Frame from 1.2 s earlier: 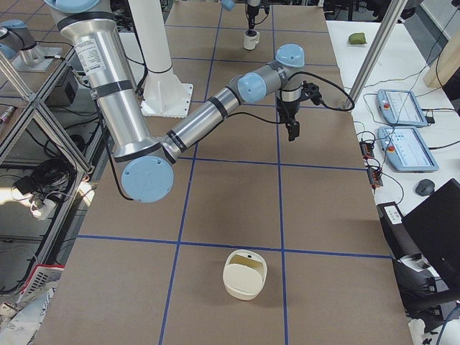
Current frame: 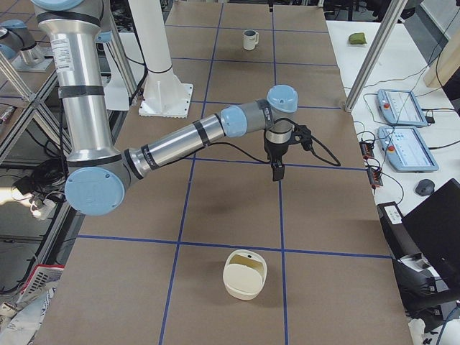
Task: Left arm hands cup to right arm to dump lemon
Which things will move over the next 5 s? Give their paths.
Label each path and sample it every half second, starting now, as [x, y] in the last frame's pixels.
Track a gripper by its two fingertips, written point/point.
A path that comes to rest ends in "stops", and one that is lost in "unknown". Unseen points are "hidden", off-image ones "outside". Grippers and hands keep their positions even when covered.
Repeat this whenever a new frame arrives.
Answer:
robot's left gripper: [272, 6]/[271, 13] outside/[277, 1] outside outside outside stops
robot's right gripper: [270, 160]/[276, 180] [263, 178]/[266, 199] [263, 179]/[266, 201] [263, 185]/[265, 208] [261, 192]/[262, 217] [257, 212]/[258, 238] [256, 225]/[260, 251] stops

